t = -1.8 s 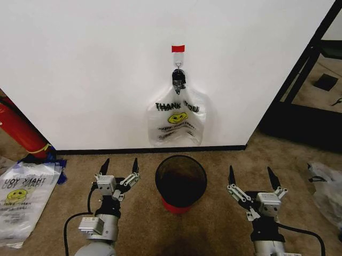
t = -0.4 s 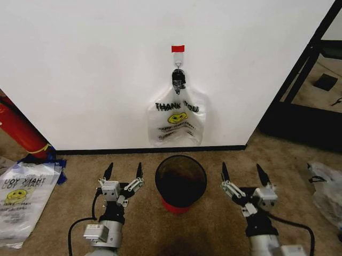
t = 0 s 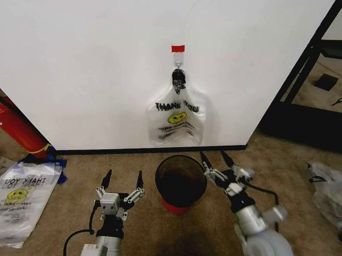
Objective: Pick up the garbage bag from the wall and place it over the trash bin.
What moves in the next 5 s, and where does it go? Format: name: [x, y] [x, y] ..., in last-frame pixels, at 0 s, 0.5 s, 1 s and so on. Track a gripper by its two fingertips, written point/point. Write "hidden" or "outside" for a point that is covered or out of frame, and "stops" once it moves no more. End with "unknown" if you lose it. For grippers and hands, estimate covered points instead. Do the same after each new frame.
robot's left gripper: [112, 171]/[140, 172] [105, 175]/[133, 174] [97, 177]/[127, 175] [96, 176]/[125, 173] [93, 174]/[123, 172] [92, 173]/[122, 170] [92, 172]/[122, 169] [91, 171]/[122, 169] [95, 171]/[125, 169] [98, 170]/[128, 168] [101, 170]/[130, 168]
robot's right gripper: [219, 151]/[202, 153] [199, 117]/[191, 114] [186, 99]/[178, 95] [183, 96]/[174, 91] [180, 91]/[172, 85] [179, 88]/[174, 84] [177, 87]/[177, 87] [179, 87]/[179, 87] [183, 105]/[183, 105] [183, 119]/[183, 119] [188, 128]/[188, 128]

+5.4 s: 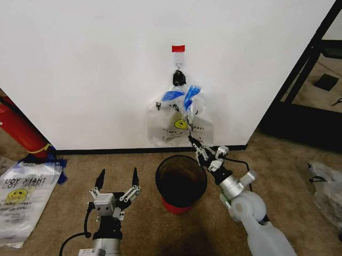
clear plastic bag with blue handles: [182, 117] [184, 117] [181, 116] [178, 115] [175, 114] [175, 114] [175, 114] [175, 114] [178, 116] [183, 119] [186, 123]
robot's left gripper: [106, 171]/[135, 169] [108, 170]/[136, 168] [110, 169]/[138, 167] [110, 168]/[137, 167] [104, 168]/[132, 166] [100, 168]/[128, 166] [100, 168]/[128, 166] [99, 167]/[127, 165] [103, 167]/[131, 164] [104, 165]/[132, 163] [106, 165]/[134, 163]
robot's right gripper: [191, 139]/[191, 139] [192, 153]/[192, 153] [191, 167]/[191, 167] [197, 152]/[196, 153] [197, 135]/[191, 133] [185, 130]/[177, 126] [179, 125]/[176, 123] [179, 123]/[179, 123] [184, 144]/[184, 144] [188, 156]/[188, 156] [189, 167]/[189, 167]

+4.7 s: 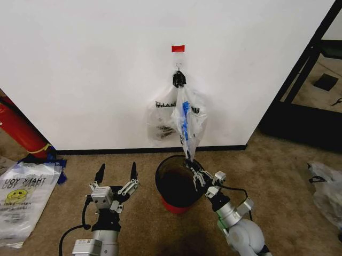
clear plastic bag with blue handles: [186, 121] [186, 125] [186, 131] [188, 126] [189, 122] [191, 117] [190, 117] stops
robot's left gripper: [106, 165]/[133, 163] [106, 165]/[134, 163] [106, 165]/[134, 163] [107, 165]/[134, 163] [113, 164]/[140, 163] [143, 145]/[169, 151] [167, 120]/[190, 128] [172, 115]/[191, 124] [177, 121]/[186, 124] [182, 123]/[182, 123] [176, 123]/[176, 123]
robot's right gripper: [189, 161]/[189, 161] [190, 171]/[190, 171] [190, 178]/[190, 178] [190, 180]/[190, 180] [200, 155]/[200, 155] [209, 146]/[209, 146] [209, 146]/[209, 146] [207, 146]/[207, 146] [208, 146]/[208, 146] [209, 145]/[209, 145] [222, 144]/[222, 144]

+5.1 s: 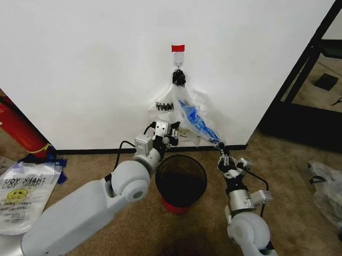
clear plastic bag with blue handles: [189, 120] [187, 121] [183, 122] [181, 122] [179, 122] [175, 121] [175, 121] [178, 120] [197, 117] [196, 118] [193, 118]
robot's left gripper: [179, 122]/[179, 122] [181, 123]/[181, 123] [182, 128]/[182, 128] [181, 127]/[181, 127] [181, 126]/[181, 126] [181, 125]/[181, 125] [181, 125]/[181, 125] [177, 123]/[177, 123] [169, 124]/[169, 124] [157, 112]/[168, 114] [176, 115]/[197, 123]
robot's right gripper: [223, 145]/[222, 145] [238, 142]/[223, 144] [239, 126]/[217, 133] [222, 121]/[203, 132] [211, 123]/[198, 134] [199, 128]/[191, 135] [194, 132]/[194, 132] [201, 125]/[200, 125] [231, 116]/[231, 116] [230, 117]/[230, 117] [222, 119]/[222, 119]

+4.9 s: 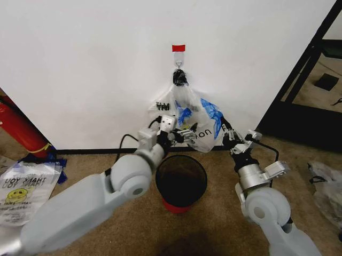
clear plastic bag with blue handles: [193, 118] [193, 118] [193, 118] [192, 117] [194, 117] [189, 122] [188, 130] [189, 144] [193, 148] [198, 146] [201, 151]
robot's left gripper: [174, 117]/[195, 123] [178, 110]/[196, 118] [179, 113]/[187, 117] [175, 115]/[175, 115] [169, 107]/[169, 107] [152, 132]/[152, 132] [150, 148]/[150, 148] [147, 152]/[147, 152] [154, 142]/[154, 142] [162, 123]/[163, 123] [170, 133]/[170, 133]
robot's right gripper: [222, 119]/[222, 119] [223, 119]/[223, 119] [224, 118]/[224, 118] [223, 119]/[223, 119] [239, 124]/[239, 124] [236, 137]/[236, 137] [235, 148]/[234, 148] [232, 154]/[232, 154] [241, 143]/[241, 143] [250, 141]/[250, 141] [253, 138]/[253, 138]

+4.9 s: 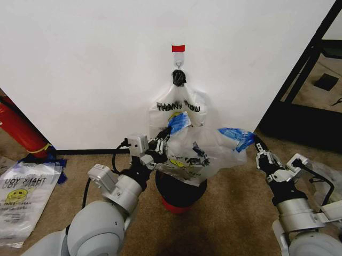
clear plastic bag with blue handles: [201, 149] [200, 159] [191, 167] [183, 172] [181, 177] [180, 183] [179, 187] [182, 185] stops
robot's left gripper: [169, 130]/[169, 130] [166, 148]/[166, 148] [153, 154]/[153, 154] [150, 165]/[150, 165] [148, 180]/[148, 180] [145, 191]/[145, 191] [143, 196]/[143, 196] [146, 196]/[146, 196] [146, 194]/[151, 194] [138, 200]/[156, 203] [139, 178]/[162, 182]
robot's right gripper: [255, 138]/[255, 138] [251, 134]/[251, 134] [235, 151]/[235, 151] [216, 164]/[216, 164] [216, 190]/[216, 190] [211, 201]/[211, 201] [213, 198]/[213, 198] [217, 193]/[217, 193] [223, 192]/[223, 192] [236, 200]/[224, 197] [250, 182]/[229, 180]

